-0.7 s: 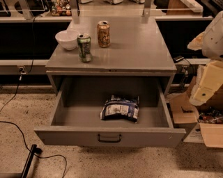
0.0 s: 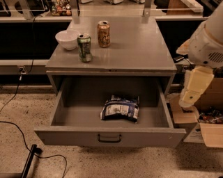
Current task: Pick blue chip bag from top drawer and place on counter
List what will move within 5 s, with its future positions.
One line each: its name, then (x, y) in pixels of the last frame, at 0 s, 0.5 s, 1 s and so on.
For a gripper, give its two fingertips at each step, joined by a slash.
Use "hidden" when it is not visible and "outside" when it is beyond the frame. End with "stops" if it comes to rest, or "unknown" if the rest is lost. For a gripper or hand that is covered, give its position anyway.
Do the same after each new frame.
robot gripper: (177, 52)/(183, 105) (169, 59)/(178, 110) (161, 65)/(174, 115) (151, 72)/(165, 118) (142, 75)/(156, 116) (136, 78)/(150, 115) (133, 81)/(144, 117) (129, 84)/(138, 120) (128, 88)/(133, 118) (128, 94)/(131, 114) (132, 97)/(133, 110)

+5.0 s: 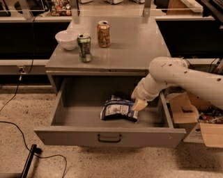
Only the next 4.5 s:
blue chip bag: (120, 108) (120, 108) (120, 108) (119, 108) (118, 106) (122, 96) (126, 85) (132, 70) (139, 54) (144, 44)
robot gripper: (132, 97)/(133, 110) (131, 90)/(133, 119) (129, 92)/(130, 121) (127, 96)/(127, 119) (125, 98)/(125, 112) (129, 86)/(131, 102) (133, 75)/(136, 92) (141, 60)/(142, 76) (149, 46)/(148, 60) (154, 36)/(152, 49)

